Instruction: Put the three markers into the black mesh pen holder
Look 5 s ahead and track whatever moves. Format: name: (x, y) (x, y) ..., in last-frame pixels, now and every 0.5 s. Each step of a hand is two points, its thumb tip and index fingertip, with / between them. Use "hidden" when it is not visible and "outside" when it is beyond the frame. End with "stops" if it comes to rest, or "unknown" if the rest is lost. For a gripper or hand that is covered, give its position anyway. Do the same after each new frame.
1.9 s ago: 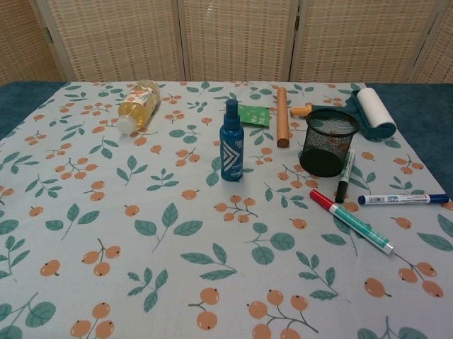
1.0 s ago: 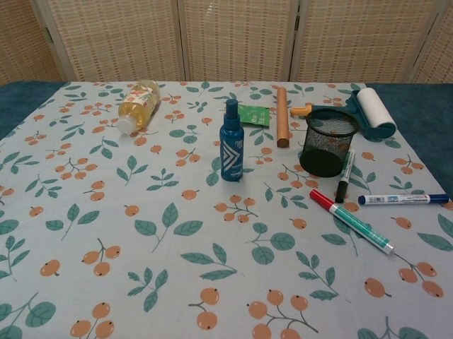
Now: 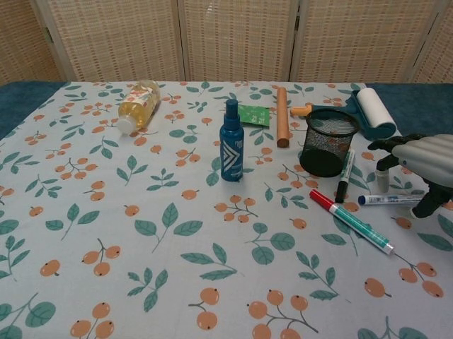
blue-capped white marker: (403, 199) (405, 199) (413, 189) (409, 145) (380, 73) (354, 111) (338, 134) stops
five-fingered robot hand: (413, 213)/(384, 191) (393, 210)/(378, 193) (397, 198)/(391, 186) (397, 149)/(401, 136) (368, 73)/(377, 60) (350, 99)/(354, 56) (358, 93)/(363, 27) (413, 52)/(430, 0) (418, 148)/(403, 99) (389, 220)/(361, 168) (376, 241)/(348, 190)

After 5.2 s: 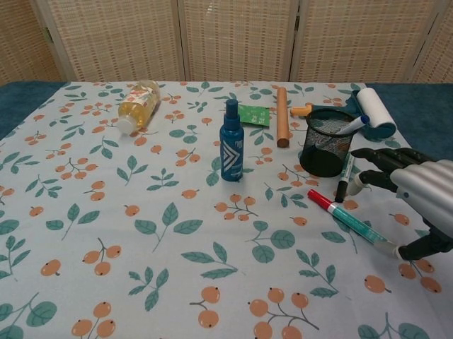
red-capped green marker: (350, 220) (350, 220) (353, 219) (352, 220) (352, 220) (351, 217) (349, 212) stops
five-fingered robot hand: (376, 244)/(348, 195) (389, 254)/(347, 203) (399, 238)/(374, 188) (412, 231)/(392, 183) (394, 246)/(386, 210) (396, 239)/(392, 208) (396, 222)/(394, 193) (387, 222)/(384, 195) (357, 220)/(355, 195) (337, 216)/(337, 198) (334, 217)/(335, 203)

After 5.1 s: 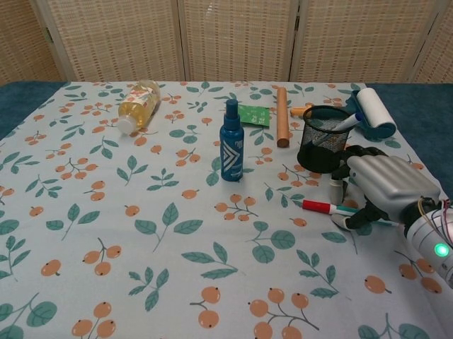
red-capped green marker: (351, 213) (363, 192) (363, 135) (335, 90) (313, 82) (317, 105) (319, 128) stops
five-fingered robot hand: (333, 217)/(335, 203) (345, 195)/(353, 182) (348, 137)/(363, 124) (321, 88)/(337, 78) (300, 79)/(314, 70) (307, 91)/(327, 60) (351, 92)/(367, 26) (422, 114)/(406, 63) (427, 163)/(395, 131) (411, 187)/(376, 160) (386, 200)/(353, 175)

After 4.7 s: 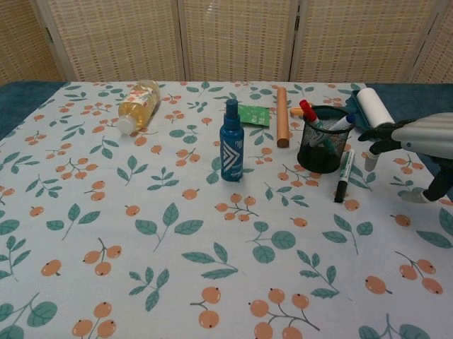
blue-capped white marker: (329, 133) (329, 133) (323, 130) (318, 127) stops
red-capped green marker: (319, 128) (319, 128) (312, 126) (307, 124) stops
black-capped green marker: (345, 176) (345, 176) (345, 176) (346, 176) (347, 177) (352, 179) (368, 182) (377, 154) (356, 98) (328, 79) (314, 104)
black mesh pen holder: (324, 139) (324, 139) (319, 136) (313, 134) stops
five-fingered robot hand: (403, 196)/(369, 169) (375, 202)/(343, 179) (374, 196)/(333, 179) (369, 192)/(333, 178) (369, 193)/(336, 180) (370, 193)/(343, 181) (372, 194)/(353, 185) (368, 163)/(360, 152) (347, 95)/(348, 81) (323, 68)/(328, 54) (320, 93)/(326, 55)

